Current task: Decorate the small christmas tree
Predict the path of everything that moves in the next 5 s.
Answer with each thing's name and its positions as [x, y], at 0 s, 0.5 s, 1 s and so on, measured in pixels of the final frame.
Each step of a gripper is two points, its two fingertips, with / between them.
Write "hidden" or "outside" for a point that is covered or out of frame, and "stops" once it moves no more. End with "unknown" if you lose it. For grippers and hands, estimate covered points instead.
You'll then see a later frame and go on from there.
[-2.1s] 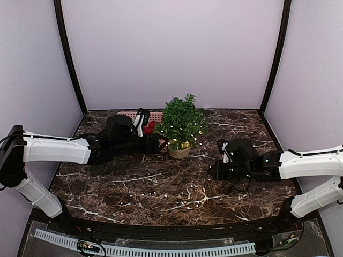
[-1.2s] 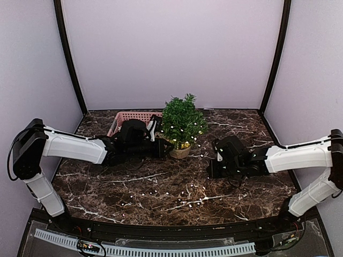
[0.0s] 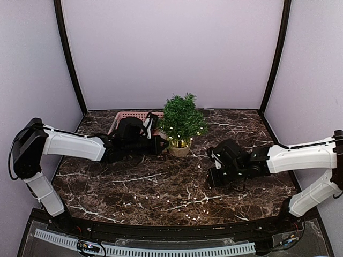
string of fairy lights: [185, 181] [186, 177] [185, 176] [186, 174] [187, 171] [188, 166] [189, 163] [189, 162] [187, 156] [186, 155] [185, 159]
robot's left gripper: [167, 143]/[168, 143] [165, 143]/[166, 143] [164, 143]/[165, 143] [153, 133]/[161, 133] [166, 138]/[175, 137] [156, 141]/[170, 140] [159, 144]/[168, 144] [163, 143]/[165, 142] [161, 137]/[162, 137] [160, 137]/[163, 137] [146, 136]/[157, 136]
robot's right gripper: [208, 180]/[208, 180] [215, 165]/[215, 165] [211, 162]/[211, 162] [205, 165]/[205, 165] [213, 155]/[213, 155] [219, 141]/[219, 141] [219, 140]/[219, 140] [221, 141]/[221, 141] [212, 129]/[213, 129] [209, 128]/[209, 128] [206, 134]/[207, 134]

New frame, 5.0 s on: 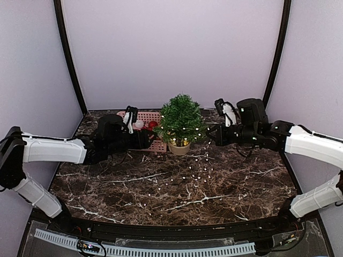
string of fairy lights: [185, 160] [185, 159] [185, 159] [183, 163] [182, 163] [183, 160] [182, 156] [182, 153] [181, 154] stops
robot's left gripper: [145, 136]/[157, 135] [158, 142]/[171, 142] [162, 141]/[166, 141] [160, 138]/[161, 138] [150, 133]/[159, 133] [158, 136]/[172, 138] [174, 141]/[190, 142] [177, 143]/[181, 143] [174, 143]/[174, 143] [166, 141]/[167, 141] [158, 141]/[165, 141]
robot's right gripper: [206, 134]/[207, 134] [207, 131]/[207, 131] [207, 134]/[208, 134] [203, 147]/[203, 147] [198, 148]/[198, 148] [204, 138]/[204, 138] [204, 126]/[205, 126] [201, 120]/[202, 120] [201, 122]/[201, 122] [195, 133]/[195, 133] [196, 133]/[200, 132]

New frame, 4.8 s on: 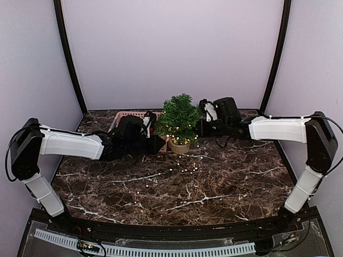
small potted christmas tree: [182, 123] [182, 123] [182, 123] [182, 123] [182, 123] [182, 123] [182, 123] [182, 123] [183, 124] [187, 131] [182, 134]
string of fairy lights: [180, 156] [180, 155] [180, 154] [180, 154] [180, 154] [183, 156] [187, 157] [187, 157] [188, 156] [189, 156] [184, 156]
robot's left gripper: [161, 142]/[165, 142] [147, 139]/[159, 141] [147, 148]/[159, 148] [155, 152]/[167, 152] [171, 146]/[184, 145] [175, 145]/[177, 145] [162, 143]/[168, 143] [171, 144]/[183, 143] [179, 142]/[181, 141] [171, 145]/[172, 145] [159, 150]/[159, 150]
robot's right gripper: [193, 129]/[194, 129] [201, 135]/[214, 135] [195, 172]/[204, 172] [193, 166]/[197, 166] [197, 163]/[197, 163] [203, 160]/[204, 160] [215, 167]/[215, 167] [217, 167]/[217, 167] [216, 165]/[217, 165] [221, 163]/[222, 163] [223, 168]/[223, 168]

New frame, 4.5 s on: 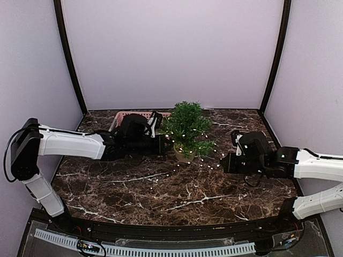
small potted christmas tree: [187, 131] [182, 133] [177, 136] stops
string of fairy lights: [189, 156] [184, 156] [179, 156] [178, 156] [177, 155] [177, 155] [178, 154] [180, 157] [180, 161] [179, 163] [177, 161]
robot's left gripper: [172, 145]/[173, 145] [159, 150]/[160, 150] [152, 146]/[157, 149] [140, 147]/[151, 157] [153, 172]/[164, 184] [155, 167]/[166, 177] [165, 169]/[166, 170] [179, 186]/[179, 186] [189, 194]/[190, 194] [185, 192]/[185, 193] [179, 187]/[179, 187]
robot's right gripper: [221, 162]/[221, 162] [224, 168]/[224, 168] [211, 161]/[211, 161] [208, 159]/[209, 159] [208, 160]/[208, 160] [207, 161]/[207, 161] [207, 157]/[208, 157] [211, 140]/[211, 140] [203, 150]/[203, 150] [204, 161]/[204, 161] [205, 159]/[205, 159]

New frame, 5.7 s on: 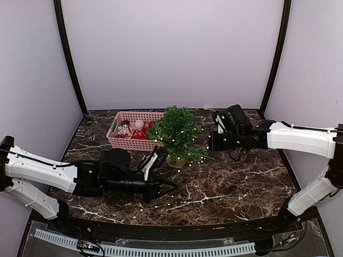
string of fairy lights: [177, 159] [184, 160] [189, 159] [187, 158] [185, 157] [185, 157] [185, 157] [184, 160] stops
robot's left gripper: [177, 187]/[178, 187] [168, 175]/[175, 183] [150, 137]/[165, 141] [154, 133]/[170, 137] [156, 137]/[166, 140] [157, 138]/[165, 140] [162, 136]/[164, 137] [163, 135]/[164, 135] [163, 135]/[163, 135] [161, 133]/[162, 133] [160, 133]/[161, 133]
robot's right gripper: [209, 143]/[209, 143] [204, 150]/[204, 150] [203, 152]/[203, 152] [209, 142]/[223, 142] [190, 151]/[197, 149] [183, 138]/[189, 137] [184, 138]/[184, 138] [184, 149]/[184, 149] [185, 159]/[186, 158] [189, 158]/[203, 154] [209, 162]/[221, 159]

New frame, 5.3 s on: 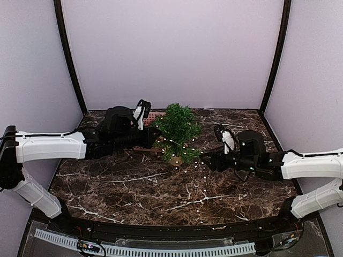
small potted christmas tree: [176, 134] [176, 134] [175, 135] [175, 134] [174, 134] [174, 135] [174, 134] [172, 134] [167, 137] [164, 138] [163, 138]
string of fairy lights: [184, 161] [183, 162] [180, 161] [178, 162] [177, 161] [176, 158] [175, 156] [170, 157] [161, 160] [159, 161] [159, 162]
robot's left gripper: [160, 132]/[160, 132] [160, 133]/[160, 133] [156, 132]/[157, 132] [154, 131]/[155, 131] [145, 129]/[154, 131] [148, 140]/[161, 142] [159, 145]/[172, 147] [164, 143]/[165, 143] [152, 139]/[153, 139] [126, 142]/[138, 148] [128, 175]/[139, 181]
robot's right gripper: [200, 157]/[210, 152] [195, 152]/[196, 151] [201, 145]/[201, 145] [205, 158]/[205, 158] [203, 145]/[203, 144] [203, 131]/[203, 130] [197, 134]/[197, 134] [192, 139]/[192, 139] [187, 148]/[187, 148] [184, 145]/[184, 145] [183, 143]/[192, 141]

